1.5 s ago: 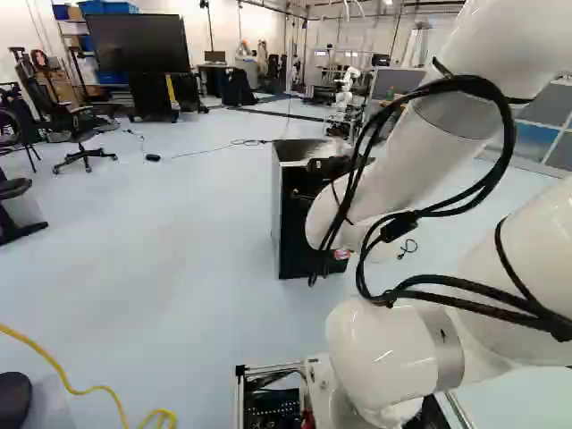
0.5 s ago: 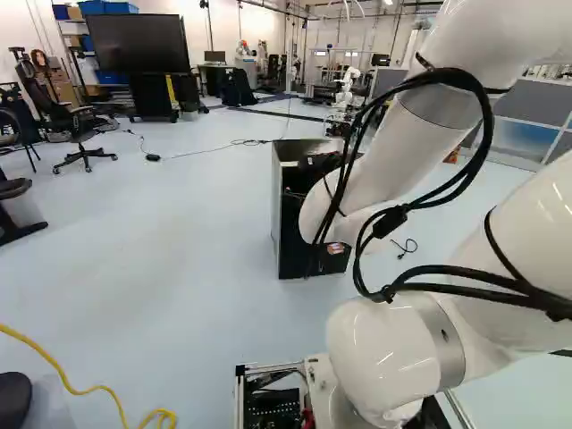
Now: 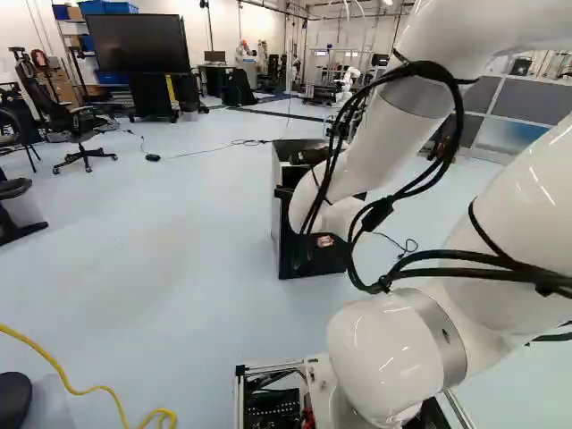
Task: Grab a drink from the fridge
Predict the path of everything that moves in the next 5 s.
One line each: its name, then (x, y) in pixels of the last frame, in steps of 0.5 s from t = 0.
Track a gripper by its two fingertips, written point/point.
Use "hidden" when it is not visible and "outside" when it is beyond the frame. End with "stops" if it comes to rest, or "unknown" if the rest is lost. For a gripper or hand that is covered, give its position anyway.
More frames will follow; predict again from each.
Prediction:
robot's right gripper: (280, 187)/(317, 185) (271, 182)/(308, 181) (265, 175)/(300, 176) (260, 167)/(294, 171) (257, 160)/(292, 167) (257, 160)/(290, 169) (257, 163)/(289, 174) (257, 168)/(287, 180) (259, 166)/(286, 181) (262, 163)/(287, 180) (269, 163)/(293, 180)

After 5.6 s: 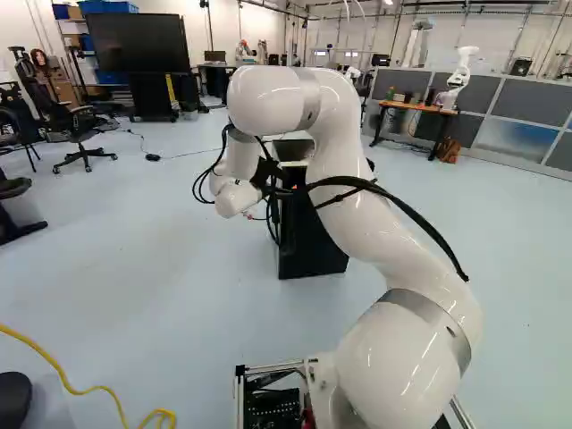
black mini fridge door: (320, 220) (320, 220) (320, 220) (320, 220) (320, 220) (320, 220) (321, 222) (322, 226) (324, 230) stops
robot's right gripper: (271, 171)/(295, 187) (270, 173)/(296, 185) (271, 173)/(297, 184) (273, 172)/(298, 184) (276, 172)/(301, 183) (280, 171)/(305, 183) (283, 171)/(307, 183) (285, 174)/(311, 185) (288, 178)/(315, 189) (290, 184)/(319, 194) (294, 189)/(324, 198)

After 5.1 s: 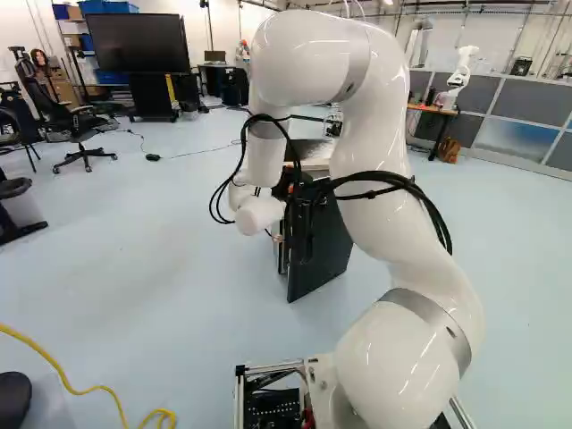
black mini fridge door: (324, 231) (324, 231) (327, 235) (332, 240) (338, 244) (346, 248) (354, 251) (364, 253) (374, 252) (383, 250) (391, 248)
robot's right gripper: (295, 189)/(325, 199) (299, 189)/(328, 200) (305, 193)/(335, 205) (314, 200)/(346, 212) (327, 206)/(361, 220) (344, 212)/(379, 228) (363, 216)/(399, 234) (379, 216)/(412, 237) (392, 213)/(421, 237) (407, 209)/(430, 235) (421, 206)/(439, 233)

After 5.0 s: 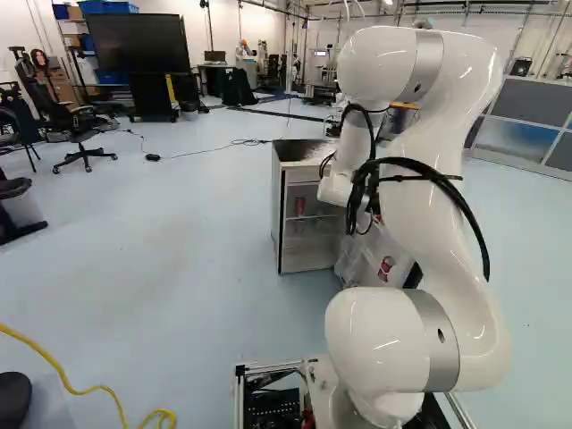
robot's right gripper: (421, 206)/(439, 233) (435, 203)/(448, 231) (432, 201)/(448, 228) (412, 191)/(441, 214) (383, 181)/(418, 196) (358, 177)/(392, 186) (341, 178)/(374, 182) (325, 181)/(356, 182) (306, 189)/(336, 186) (299, 201)/(327, 196) (302, 207)/(330, 203)

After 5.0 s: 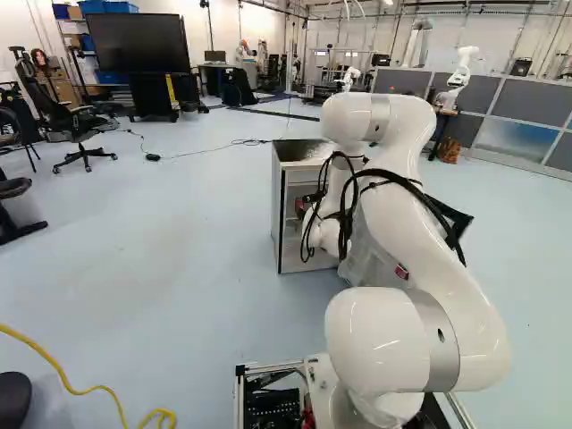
robot's right gripper: (302, 207)/(330, 203) (297, 213)/(324, 208) (296, 217)/(322, 215) (295, 219)/(321, 220) (294, 215)/(319, 216) (294, 210)/(319, 211) (292, 207)/(316, 206) (291, 203)/(314, 202) (293, 201)/(316, 200) (292, 204)/(314, 202) (291, 205)/(313, 204)

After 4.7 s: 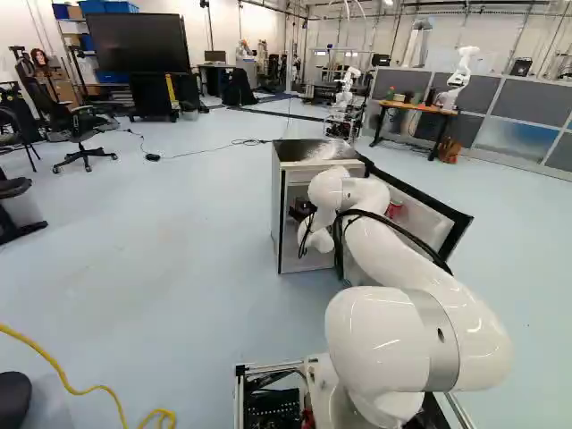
red soda can: (300, 206) (300, 206) (300, 206) (301, 205) (303, 202) (305, 200) (308, 200) (311, 199) (315, 198) (318, 193) (320, 186)
robot's right gripper: (291, 205)/(313, 203) (290, 205)/(312, 203) (294, 202)/(305, 201) (296, 200)/(304, 199) (298, 198)/(305, 198) (300, 197)/(308, 197) (302, 197)/(311, 197) (305, 196)/(314, 196) (308, 196)/(318, 196) (312, 191)/(322, 191) (313, 181)/(323, 181)

